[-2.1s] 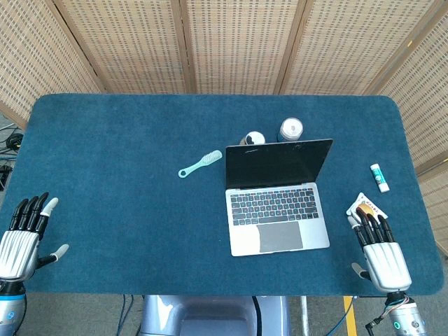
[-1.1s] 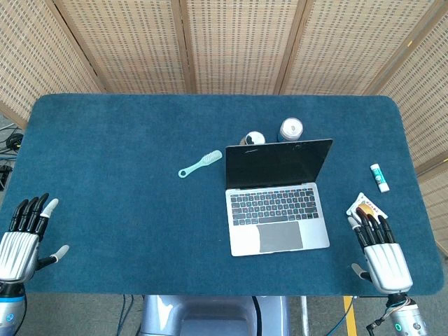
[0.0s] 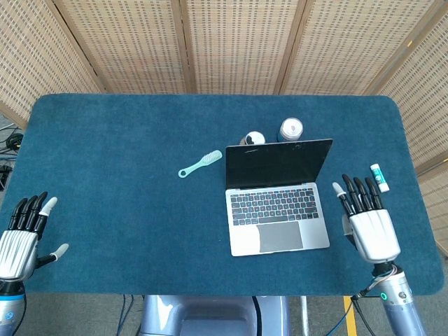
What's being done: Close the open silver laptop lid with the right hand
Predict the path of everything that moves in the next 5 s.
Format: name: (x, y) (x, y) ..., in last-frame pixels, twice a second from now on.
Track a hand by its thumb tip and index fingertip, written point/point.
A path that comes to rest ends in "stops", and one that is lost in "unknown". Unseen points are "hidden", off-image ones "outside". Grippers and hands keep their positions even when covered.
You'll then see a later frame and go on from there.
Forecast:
silver laptop: (276, 197) (276, 197) (276, 197) (276, 197) (276, 197) (276, 197) (277, 199) (277, 201) (277, 204) (277, 208) (277, 214)
left robot hand: (67, 245)/(56, 198) (67, 244)/(56, 198) (68, 243)/(58, 196) (70, 243)/(59, 196) (71, 244)/(61, 197) (74, 245)/(65, 198) (75, 246)/(67, 200) (76, 246)/(69, 200) (76, 247)/(69, 200) stops
right robot hand: (344, 216)/(334, 183) (319, 188)/(304, 154) (298, 170)/(282, 139) (292, 161)/(278, 132) (290, 158)/(276, 134) (288, 157)/(273, 136) (288, 158)/(274, 139) (287, 161)/(273, 144) (287, 166)/(275, 151) (293, 174)/(282, 159) (299, 184)/(288, 169)

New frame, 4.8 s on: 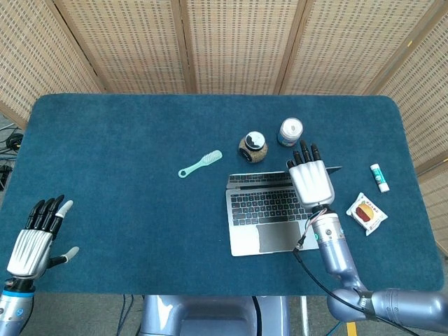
right robot hand: (298, 179)/(288, 164) (300, 191)/(289, 177) (303, 199)/(293, 184) (309, 204)/(301, 189) (313, 211)/(305, 196) (318, 219)/(310, 204) (321, 226)/(314, 210) (325, 231)/(318, 215) (323, 239)/(318, 225) (318, 245)/(312, 232) (315, 246)/(308, 233)

